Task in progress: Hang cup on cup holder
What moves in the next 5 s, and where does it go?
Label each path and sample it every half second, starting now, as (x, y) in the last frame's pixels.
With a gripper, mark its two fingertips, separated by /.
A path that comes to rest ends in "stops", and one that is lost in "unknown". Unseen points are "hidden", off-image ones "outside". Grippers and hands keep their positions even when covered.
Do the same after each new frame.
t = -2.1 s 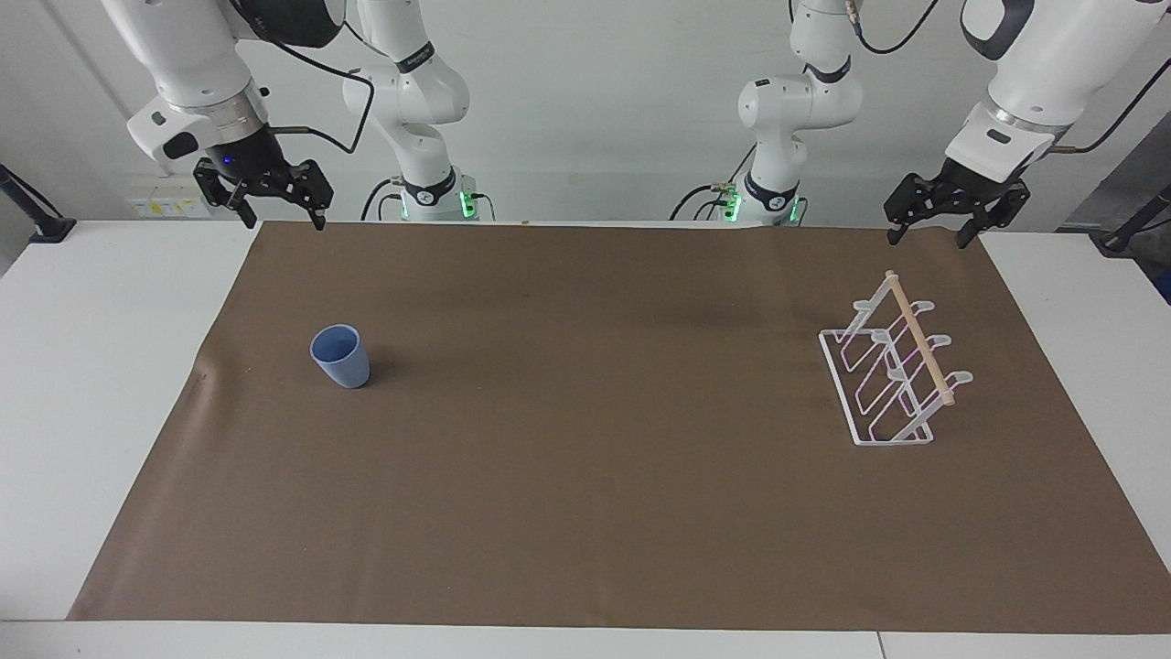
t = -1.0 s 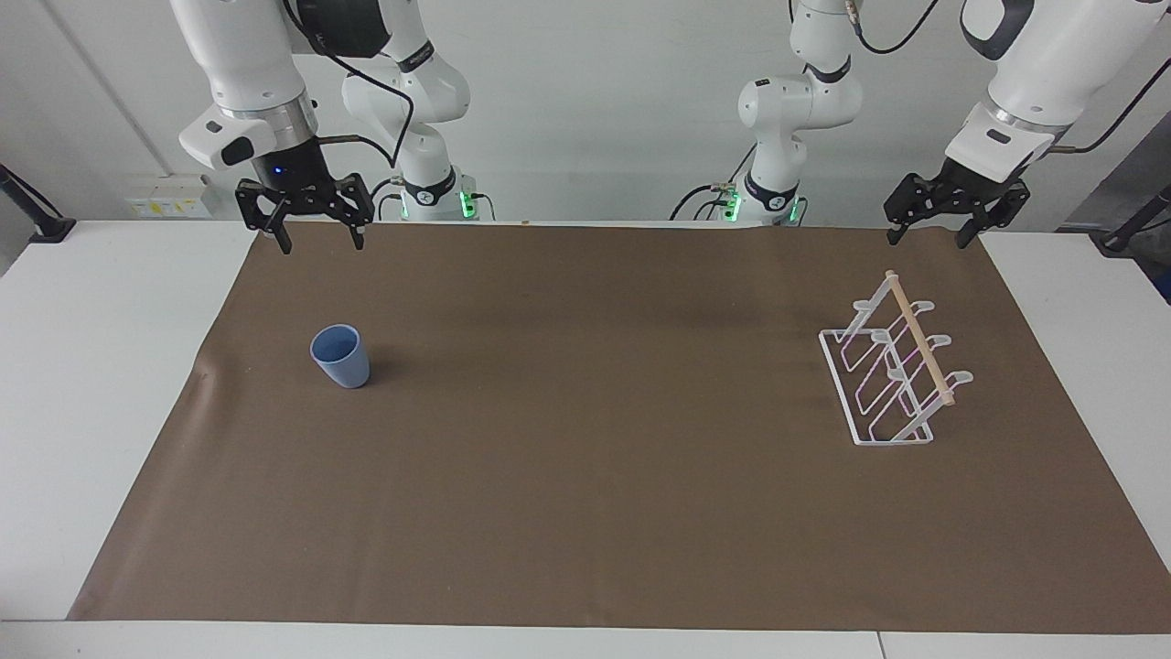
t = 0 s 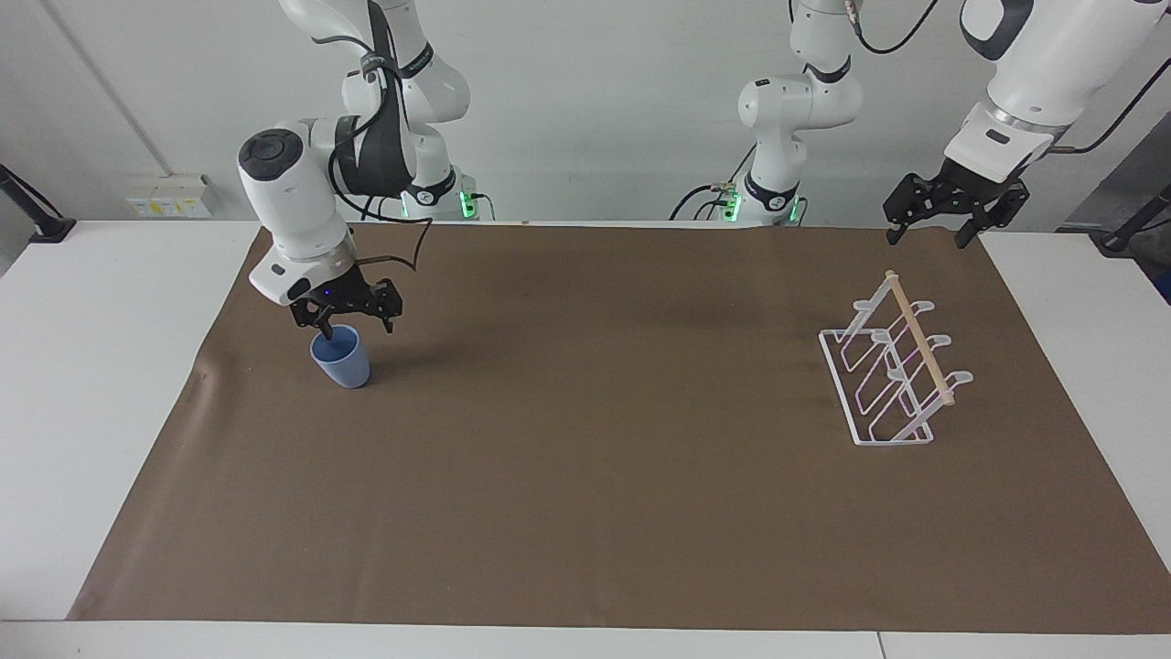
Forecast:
blue cup: (340, 355) (340, 355) (340, 355) (345, 357) (348, 358) (350, 343) (362, 301) (420, 262) (534, 231) (660, 181) (722, 146)
robot's left gripper: (896, 239)/(960, 241) (895, 239)/(959, 241) (894, 240)/(958, 242) (895, 239)/(959, 241) (894, 239)/(957, 241) (893, 239)/(956, 241) (891, 236)/(954, 238) (874, 226)/(929, 223) (846, 227)/(868, 206) (829, 235)/(815, 199) (836, 221)/(809, 181)
robot's right gripper: (332, 337)/(388, 330) (334, 356)/(388, 349) (343, 355)/(393, 349) (367, 356)/(375, 355) (368, 355)/(371, 354) (372, 338)/(375, 337) (385, 282)/(389, 282) (426, 247)/(429, 246) (550, 205)/(553, 202) (686, 149)/(690, 145) (733, 112)/(736, 108)

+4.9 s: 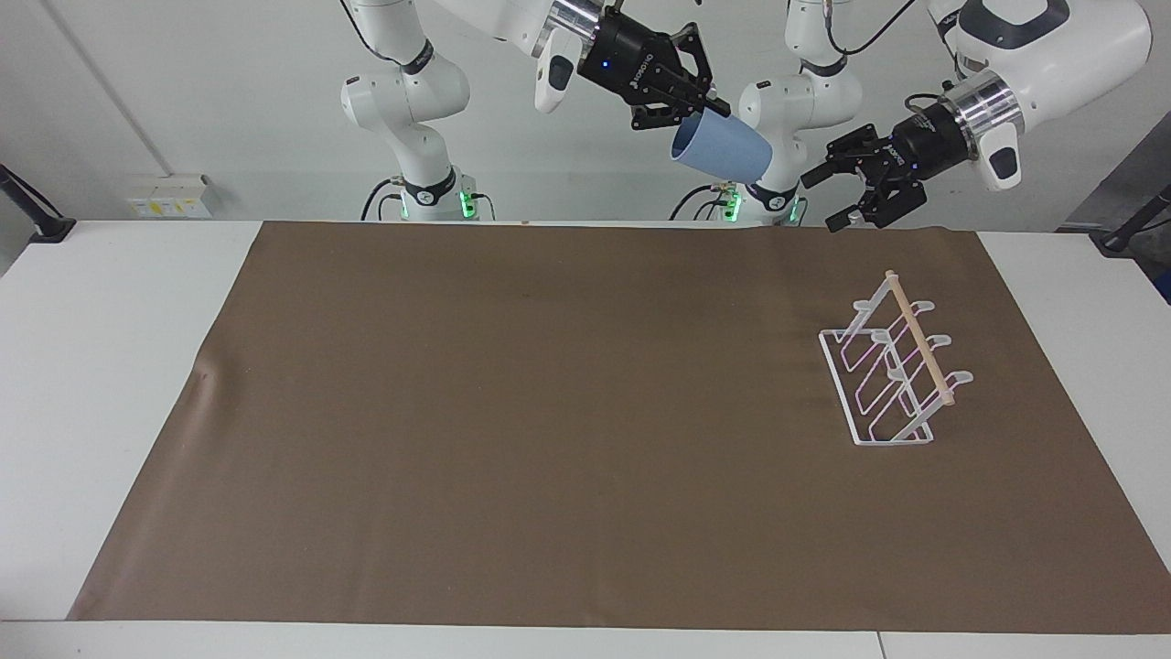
blue cup: (721, 146) (725, 145) (727, 146) (722, 150) (721, 150) (721, 150) (719, 152) (717, 152) (717, 152) (732, 166) (763, 205)
robot's left gripper: (831, 225)/(806, 184) (839, 204)/(812, 163) (821, 190)/(799, 150) (782, 179)/(768, 139) (753, 176)/(743, 138) (743, 181)/(731, 143) (739, 186)/(726, 147) (734, 184)/(724, 153) (735, 184)/(725, 155) (747, 196)/(737, 167) (784, 229)/(777, 203)
robot's right gripper: (726, 116)/(729, 112) (737, 109)/(740, 105) (731, 121)/(734, 118) (728, 122)/(731, 119) (728, 122)/(730, 119) (728, 122)/(730, 119) (727, 125)/(729, 122) (725, 125)/(728, 122) (719, 131)/(732, 117) (693, 148)/(737, 99) (650, 183)/(702, 138)

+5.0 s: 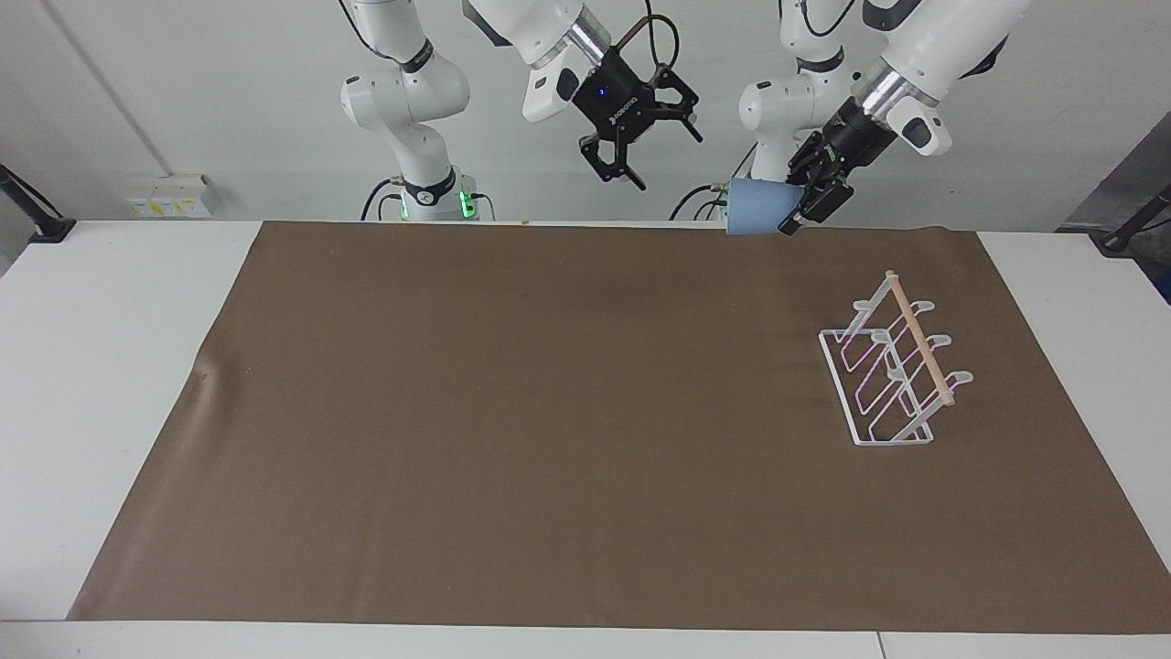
blue cup: (765, 207) (809, 243) (854, 272) (897, 309) (918, 335) (921, 345) (915, 356) (909, 362) (892, 383) (879, 393) (877, 391)
robot's left gripper: (786, 231)/(778, 205) (834, 257)/(831, 234) (876, 290)/(884, 267) (928, 318)/(944, 293) (937, 353)/(955, 327) (937, 360)/(955, 334) (932, 371)/(950, 344) (926, 376)/(943, 349) (921, 382)/(939, 354) stops
robot's right gripper: (647, 185)/(699, 140) (541, 204)/(602, 177) (441, 201)/(506, 191) (355, 212)/(419, 207) (334, 212)/(395, 212) (324, 204)/(386, 204) (312, 201)/(374, 202) stops

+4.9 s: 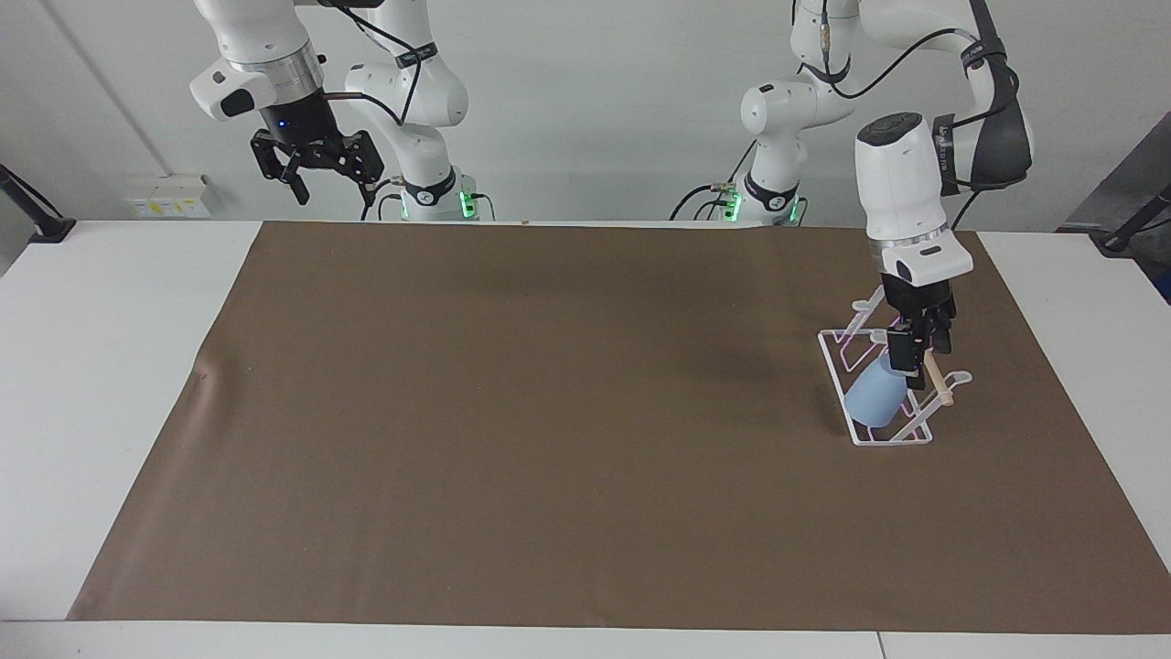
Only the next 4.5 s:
robot's left gripper: (923, 387)/(946, 353) (897, 364)/(919, 329) (882, 313)/(918, 284) (886, 276)/(940, 260) (900, 236)/(961, 226) (890, 233)/(953, 228) (891, 226)/(955, 225) (883, 239)/(946, 240) stops

